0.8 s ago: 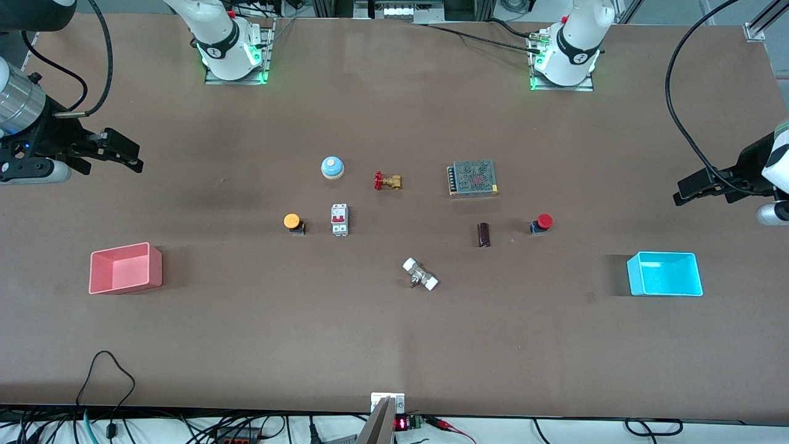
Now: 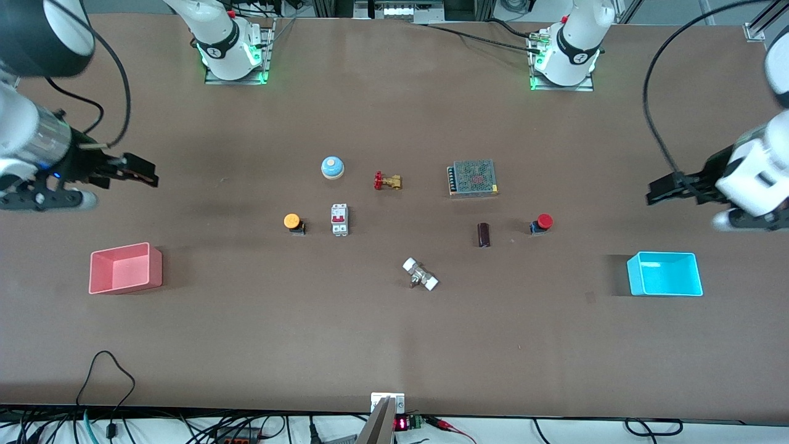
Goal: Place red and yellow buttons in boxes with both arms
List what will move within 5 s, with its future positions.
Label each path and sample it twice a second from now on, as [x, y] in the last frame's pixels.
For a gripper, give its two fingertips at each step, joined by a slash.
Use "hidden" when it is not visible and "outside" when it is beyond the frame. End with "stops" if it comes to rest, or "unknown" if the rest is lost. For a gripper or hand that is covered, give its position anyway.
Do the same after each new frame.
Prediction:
yellow push button: [295, 223] [295, 223] [295, 223] [295, 223] [295, 223] [295, 223] [295, 223] [295, 223] [295, 223] [295, 223] [267, 226]
red push button: [541, 223] [541, 223] [541, 223] [541, 223] [541, 223] [541, 223] [540, 223] [557, 227] [599, 235] [641, 244] [669, 253]
robot's left gripper: [650, 200]/[695, 200] [582, 229]/[622, 233] [556, 237]/[590, 241] [546, 237]/[579, 236] [533, 232]/[565, 229] [531, 225]/[561, 221] [526, 223]/[555, 220] [530, 221]/[544, 220] [539, 227]/[552, 225] [621, 239]/[635, 237] [662, 252]/[676, 250]
robot's right gripper: [110, 184]/[154, 183] [153, 213]/[193, 210] [209, 220]/[245, 221] [263, 217]/[297, 218] [274, 229]/[306, 230] [277, 232]/[308, 233] [276, 227]/[308, 228] [277, 225]/[308, 225] [283, 225]/[310, 225] [291, 226]/[304, 225] [282, 231]/[295, 229]

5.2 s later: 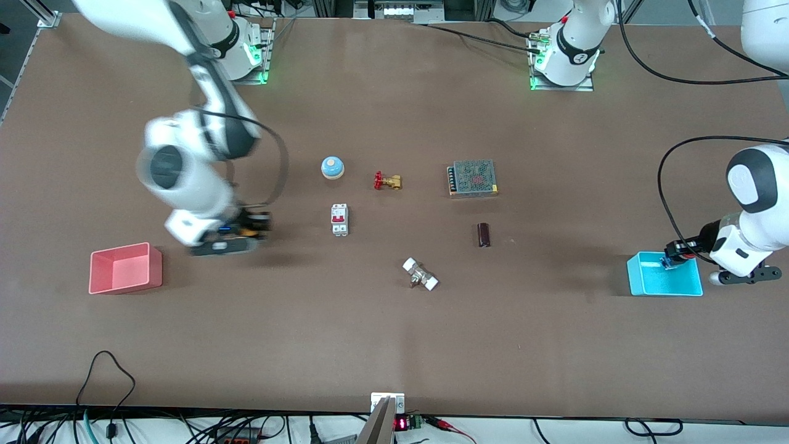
yellow push button: [251, 228] [122, 237] [103, 262] [107, 270] [115, 271] [121, 271] [125, 273] stops
red push button: [677, 257] [677, 267] [666, 269] stops
robot's left gripper: [668, 253]/[682, 251] [669, 264]/[684, 264] [657, 266]/[671, 266] [650, 265]/[672, 265] [657, 272]/[693, 273] [662, 268]/[705, 270] [684, 226]/[730, 224] [673, 217]/[718, 215] [681, 206]/[727, 204] [682, 189]/[728, 187] [682, 189]/[730, 187]
robot's right gripper: [246, 234]/[260, 233] [117, 242]/[133, 239] [98, 269]/[113, 265] [103, 275]/[117, 271] [115, 276]/[128, 272] [121, 276]/[133, 272] [120, 276]/[135, 272] [120, 277]/[137, 271] [101, 279]/[130, 270] [90, 243]/[131, 233] [90, 205]/[136, 199]

